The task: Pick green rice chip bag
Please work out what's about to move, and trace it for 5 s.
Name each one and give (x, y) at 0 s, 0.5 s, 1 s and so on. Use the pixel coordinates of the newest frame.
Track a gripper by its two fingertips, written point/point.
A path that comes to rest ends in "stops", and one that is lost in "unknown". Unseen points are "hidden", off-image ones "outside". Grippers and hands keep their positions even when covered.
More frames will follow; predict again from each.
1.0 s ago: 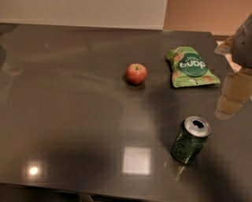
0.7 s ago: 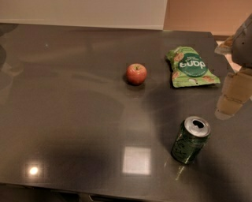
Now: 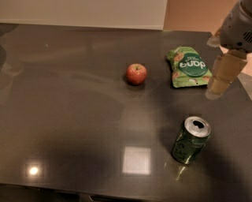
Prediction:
green rice chip bag: (191, 69) (191, 69) (191, 69) (191, 69) (191, 69) (191, 69) (191, 69) (192, 68) (194, 66) (189, 64) (185, 62)
robot gripper: (211, 97)/(209, 43) (198, 82)/(210, 40) (188, 76)/(214, 44) (182, 71)/(218, 48) (178, 70)/(217, 53) (176, 70)/(217, 56) (175, 73)/(217, 58) (177, 75)/(215, 60) (181, 74)/(210, 63) (187, 66)/(203, 61) (189, 59)/(197, 56)

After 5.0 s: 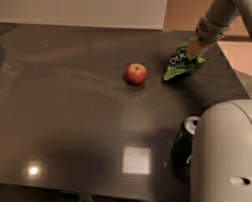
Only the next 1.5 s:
green rice chip bag: (185, 62) (188, 58) (190, 48) (189, 41)
robot gripper: (189, 59)/(197, 56) (191, 51)/(198, 48) (191, 39)/(197, 37) (190, 32)/(197, 29)

